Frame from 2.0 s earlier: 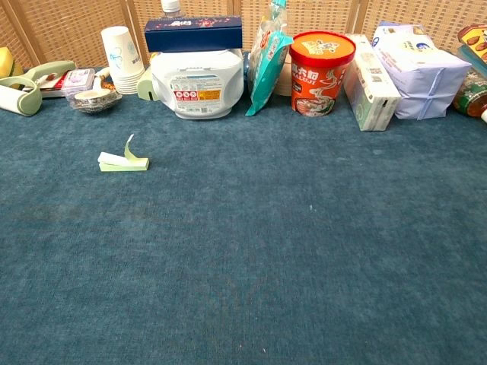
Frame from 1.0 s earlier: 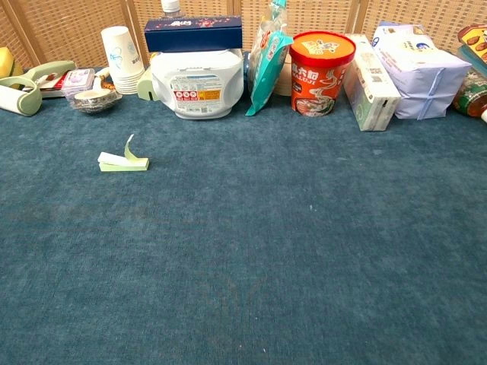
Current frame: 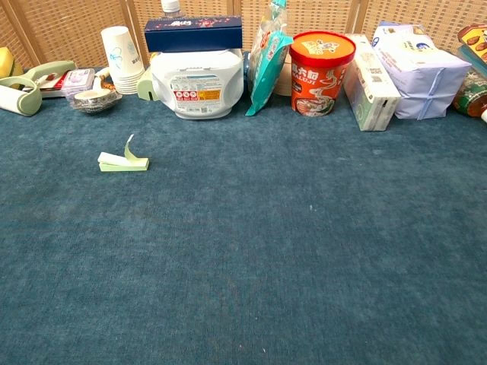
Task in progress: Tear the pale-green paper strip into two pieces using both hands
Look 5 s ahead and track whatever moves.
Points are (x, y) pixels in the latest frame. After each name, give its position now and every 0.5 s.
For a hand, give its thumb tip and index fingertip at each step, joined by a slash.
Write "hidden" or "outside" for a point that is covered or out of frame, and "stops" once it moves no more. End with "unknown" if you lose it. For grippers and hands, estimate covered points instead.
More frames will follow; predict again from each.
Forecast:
left robot hand: outside outside (17, 134)/(46, 102) (48, 147)/(72, 122) (77, 162)/(97, 140) (97, 171)/(114, 152) (102, 173)/(117, 155) (103, 172)/(115, 156) (107, 170)/(117, 156) (110, 171)/(120, 157) (112, 167)/(120, 155)

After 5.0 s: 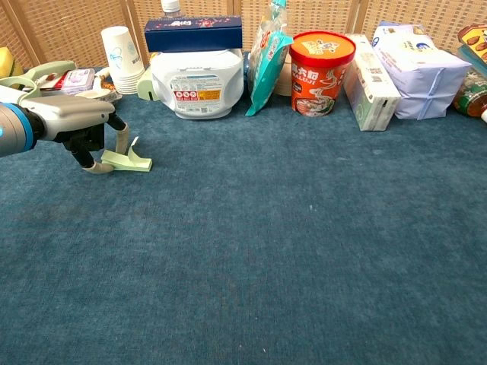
pale-green sticky note pad: (126, 162) (117, 149) (97, 128) (76, 106) (68, 98) (85, 105) (143, 118) (174, 121) (173, 123) (174, 120) (182, 127)
pale-green paper strip: (134, 153) (125, 139) (102, 114) (76, 87) (68, 77) (86, 85) (148, 100) (180, 103) (180, 106) (182, 104) (191, 113)
left robot hand: (112, 167)/(120, 155) (102, 155)/(111, 142) (80, 134)/(92, 118) (58, 114)/(73, 92) (51, 105)/(68, 81) (65, 109)/(87, 87) (122, 119)/(148, 97) (150, 119)/(170, 102) (149, 122)/(169, 105) (151, 119)/(169, 103) (159, 125)/(178, 109)
right robot hand: outside outside outside outside outside outside outside (468, 96)/(439, 51) (428, 90)/(409, 55) (403, 106)/(394, 81) (386, 106)/(376, 77)

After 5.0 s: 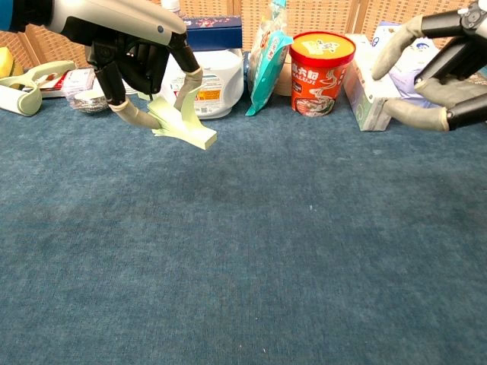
pale-green sticky note pad: (182, 127) (193, 134) (212, 140) (237, 144) (247, 148) (249, 147) (249, 150) (249, 152) stops
pale-green paper strip: (191, 113) (203, 121) (224, 128) (251, 133) (262, 136) (264, 135) (263, 137) (263, 140) stops
left robot hand: (159, 125)/(178, 109) (170, 131)/(189, 115) (189, 136)/(209, 121) (213, 140)/(233, 126) (223, 143)/(243, 131) (226, 143)/(246, 130) (226, 146)/(245, 132) (226, 148)/(245, 135) stops
right robot hand: (386, 106)/(376, 77) (368, 113)/(366, 94) (342, 107)/(338, 84) (324, 114)/(319, 89) (304, 119)/(300, 93) (285, 129)/(282, 103) (281, 131)/(279, 107) (279, 131)/(279, 112) (276, 132)/(277, 115) (273, 132)/(278, 119) (272, 127)/(278, 120)

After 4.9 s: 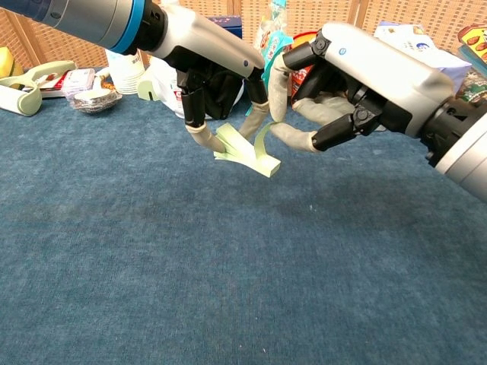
pale-green sticky note pad: (247, 154) (247, 152) (245, 153) (239, 149) (228, 143) (209, 135) (187, 129) (186, 131) (190, 130) (192, 163) (193, 186)
pale-green paper strip: (263, 142) (263, 141) (261, 139) (269, 132) (283, 124) (307, 122) (355, 147) (382, 169) (398, 184) (404, 190) (404, 190)
left robot hand: (224, 150)/(242, 137) (224, 149)/(243, 135) (222, 150)/(240, 136) (216, 148)/(234, 134) (205, 143)/(224, 129) (186, 133)/(205, 119) (166, 127)/(183, 113) (166, 130)/(182, 116) (169, 130)/(185, 116) (178, 129)/(196, 114) (184, 112)/(208, 90)
right robot hand: (272, 127)/(278, 120) (270, 127)/(278, 120) (269, 124)/(276, 118) (281, 119)/(289, 112) (300, 114)/(307, 107) (328, 111)/(337, 104) (373, 137)/(380, 130) (394, 153)/(395, 141) (399, 152)/(374, 111) (405, 150)/(369, 97) (411, 146)/(376, 93)

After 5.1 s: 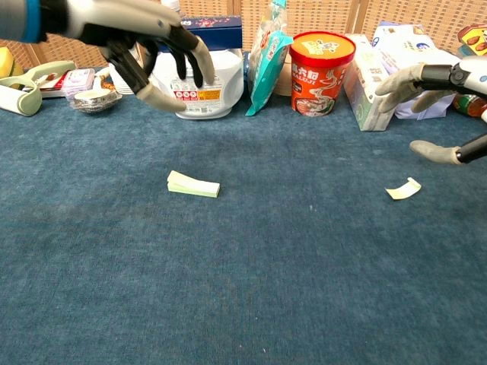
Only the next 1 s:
left robot hand: (184, 107)/(210, 83) (95, 83)/(122, 52) outside
right robot hand: (412, 145)/(377, 92) (433, 141)/(400, 83) outside

